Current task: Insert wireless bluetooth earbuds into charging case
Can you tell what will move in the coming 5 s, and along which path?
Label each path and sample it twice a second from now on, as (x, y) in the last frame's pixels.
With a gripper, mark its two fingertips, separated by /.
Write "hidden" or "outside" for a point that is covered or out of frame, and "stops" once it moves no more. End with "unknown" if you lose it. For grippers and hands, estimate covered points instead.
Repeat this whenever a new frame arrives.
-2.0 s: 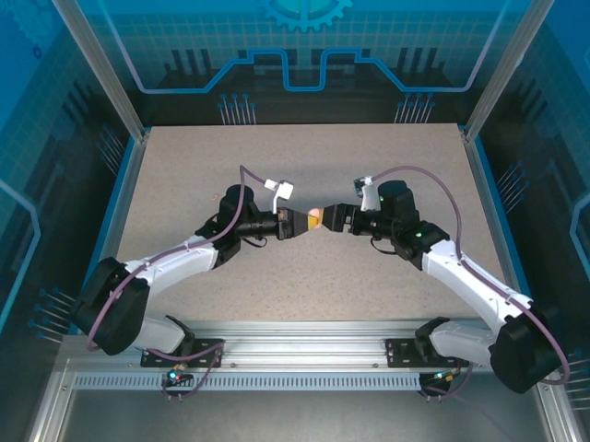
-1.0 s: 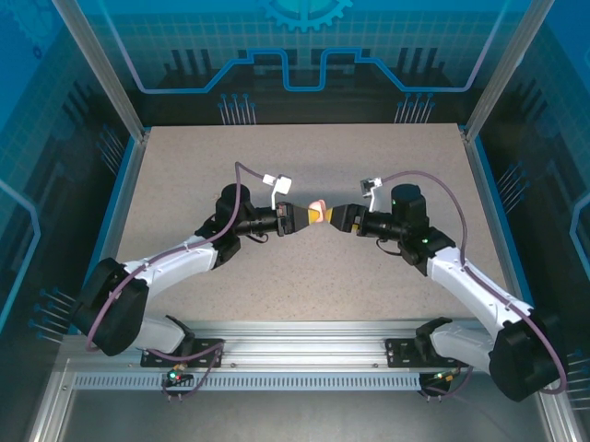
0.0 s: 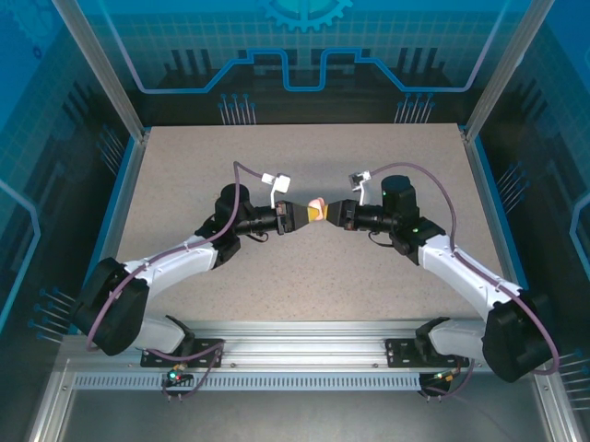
pink charging case: (317, 210) (317, 202) (324, 194) (323, 196) (320, 197) (320, 197) (320, 196) (319, 196) (316, 195) (293, 184) (245, 165)
robot's left gripper: (317, 210)/(318, 211) (314, 211)/(322, 215) (296, 174)/(311, 186) (308, 195)/(316, 201) (319, 205)/(324, 210) (320, 205)/(323, 208) (319, 204)/(322, 206) (318, 201)/(321, 203) (319, 200)/(320, 201) (293, 188)/(295, 190) (243, 166)/(248, 168)
robot's right gripper: (323, 208)/(326, 209) (325, 204)/(326, 204) (337, 195)/(337, 195) (334, 191)/(334, 191) (330, 192)/(330, 192) (329, 194)/(329, 194) (329, 193)/(329, 193) (329, 193)/(330, 193) (329, 192)/(331, 192) (330, 181)/(351, 178) (291, 220)/(313, 218)

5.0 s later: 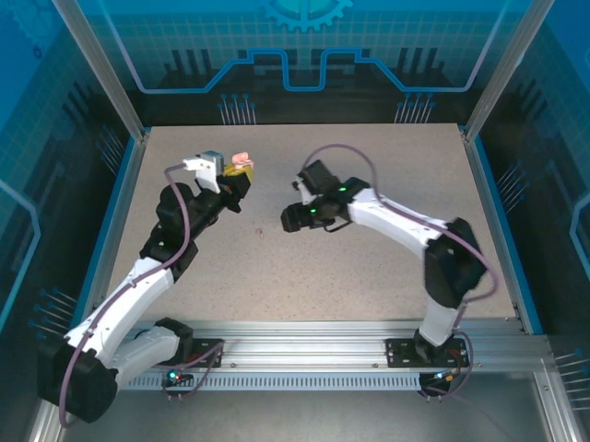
pink charging case: (242, 164) (225, 155) (219, 154) (224, 156) (228, 157) (270, 175) (296, 180) (313, 173) (330, 166) stops
small pink earbud: (259, 231) hidden hidden hidden hidden hidden hidden hidden (337, 163) stops
robot's left gripper: (241, 165)/(246, 167) (224, 158)/(228, 158) (220, 156)/(225, 157) (220, 157)/(225, 157) (228, 160)/(232, 160) (269, 176)/(273, 178) (296, 182)/(299, 186) (326, 171)/(329, 176) (330, 165)/(333, 171) stops
robot's right gripper: (289, 221)/(310, 218) (254, 232)/(269, 226) (256, 231)/(268, 226) (257, 229)/(265, 226) (270, 230)/(273, 229) (314, 191)/(317, 191) (357, 153)/(361, 153) (351, 147)/(355, 146) (350, 146)/(354, 145) (348, 148)/(352, 147) (348, 152)/(351, 151)

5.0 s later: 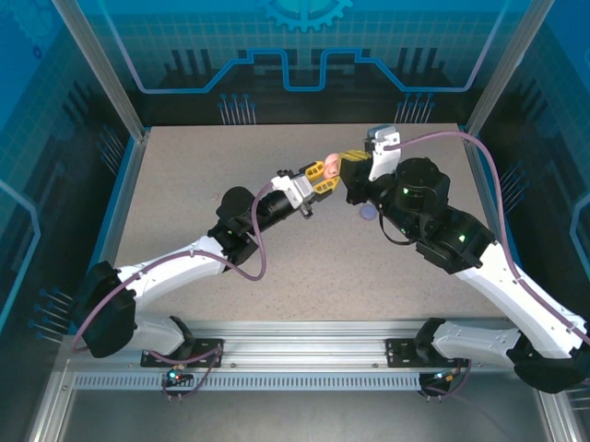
pink charging case: (332, 167) (334, 165) (332, 165) (331, 165) (331, 165) (330, 162) (328, 159) (325, 157) (319, 156) (306, 161) (292, 166)
small pink earbud: (336, 165) (339, 164) (336, 164) (335, 165) (335, 166) hidden hidden hidden hidden hidden (291, 168)
robot's left gripper: (333, 166)/(336, 172) (333, 165)/(337, 171) (333, 166)/(337, 172) (332, 165)/(336, 171) (333, 166)/(336, 171) (331, 162)/(335, 168) (327, 157)/(331, 162) (320, 153)/(325, 157) (323, 156)/(328, 160) (308, 158)/(312, 162) (284, 165)/(288, 169)
robot's right gripper: (348, 152)/(351, 152) (354, 152)/(357, 151) (349, 152)/(351, 151) (348, 152)/(350, 152) (348, 154)/(350, 153) (345, 152)/(347, 152) (334, 146)/(346, 147) (318, 145)/(354, 148) (355, 128)/(388, 135) (359, 148)/(391, 160) (349, 157)/(378, 164)

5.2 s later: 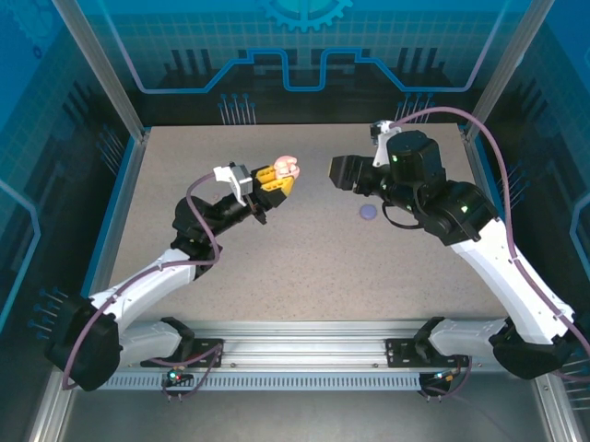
pink charging case: (287, 168) (288, 172) (289, 174) (289, 173) (289, 173) (287, 168) (278, 149) (262, 127) (229, 108) (211, 106) (225, 125)
small pink earbud: (291, 168) (293, 172) (294, 174) (294, 173) (294, 173) (293, 167) (283, 147) (266, 124) (232, 104) (215, 103) (230, 122)
robot's left gripper: (286, 169)/(289, 174) (289, 174)/(292, 178) (290, 175)/(293, 180) (290, 174)/(292, 179) (290, 174)/(292, 179) (287, 168)/(290, 172) (291, 163)/(295, 168) (264, 125)/(268, 127) (228, 110)/(233, 111) (208, 106)/(213, 106) (221, 124)/(226, 126)
robot's right gripper: (338, 159)/(363, 163) (322, 166)/(338, 166) (305, 164)/(320, 164) (308, 165)/(323, 165) (322, 163)/(340, 164) (346, 186)/(371, 191) (341, 184)/(368, 190) (299, 201)/(327, 204) (231, 196)/(259, 192) (221, 206)/(248, 199) (261, 185)/(293, 179)

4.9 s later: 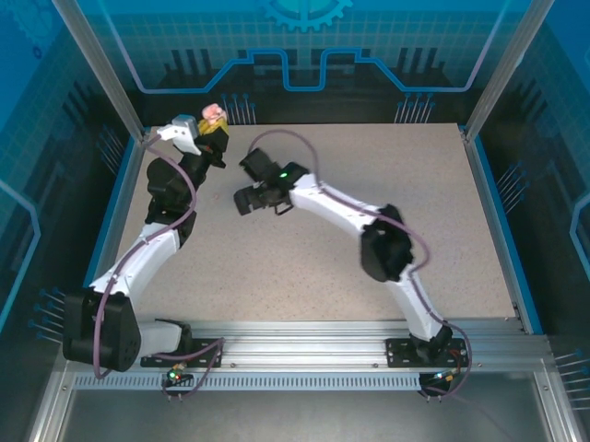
pink charging case: (213, 116) (276, 163) (288, 181) (300, 198) (290, 192) (275, 181) (229, 179) (218, 174) (262, 170) (296, 179) (309, 190)
small pink earbud: (218, 112) (280, 161) (293, 179) (305, 195) (295, 189) (279, 178) hidden hidden (288, 166) (301, 177) (314, 188)
robot's left gripper: (215, 118)/(220, 119) (276, 163)/(279, 166) (291, 185)/(294, 187) (303, 200)/(305, 203) (306, 205)/(308, 206) (273, 181)/(276, 182) (231, 178)/(235, 177) (220, 172)/(223, 171) (265, 165)/(268, 165) (296, 176)/(298, 178) (311, 190)/(311, 193)
robot's right gripper: (246, 199)/(276, 191) (329, 162)/(357, 165) (321, 184)/(342, 188) (318, 186)/(337, 193) (317, 193)/(335, 203) (320, 195)/(337, 205) (320, 199)/(338, 208) (321, 199)/(339, 209) (319, 203)/(336, 207) (321, 191)/(332, 188) (330, 174)/(339, 173)

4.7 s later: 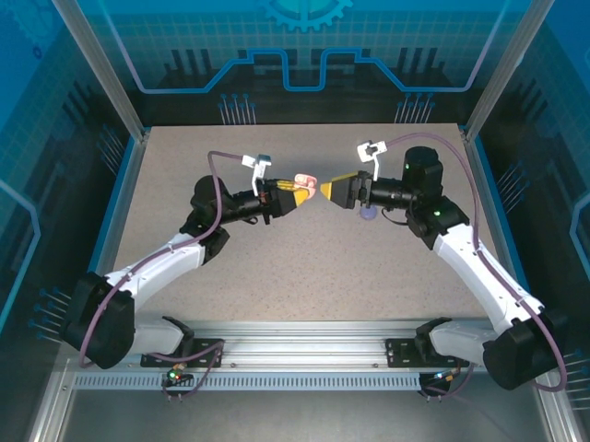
pink charging case: (305, 186) (312, 192) (313, 194) (314, 195) (315, 195) (316, 194) (315, 194) (315, 204) (319, 209) (323, 209) (327, 213)
small pink earbud: (311, 184) (316, 191) (318, 192) (319, 193) (320, 193) (321, 192) (321, 192) (320, 203) (323, 208) (327, 208) (332, 211)
robot's left gripper: (306, 187)/(307, 189) (312, 193)/(312, 196) (313, 195)/(314, 198) (314, 196)/(315, 199) (316, 196)/(317, 198) (318, 196)/(319, 199) (318, 195)/(319, 197) (311, 207)/(319, 215) (267, 195)/(288, 200) (213, 174)/(243, 165) (217, 182)/(241, 181)
robot's right gripper: (323, 182)/(334, 179) (331, 176)/(339, 175) (332, 180)/(338, 179) (326, 184)/(332, 183) (325, 187)/(330, 187) (324, 186)/(326, 186) (326, 186)/(326, 186) (327, 202)/(327, 202) (334, 206)/(334, 206) (336, 208)/(336, 208) (341, 208)/(342, 208)

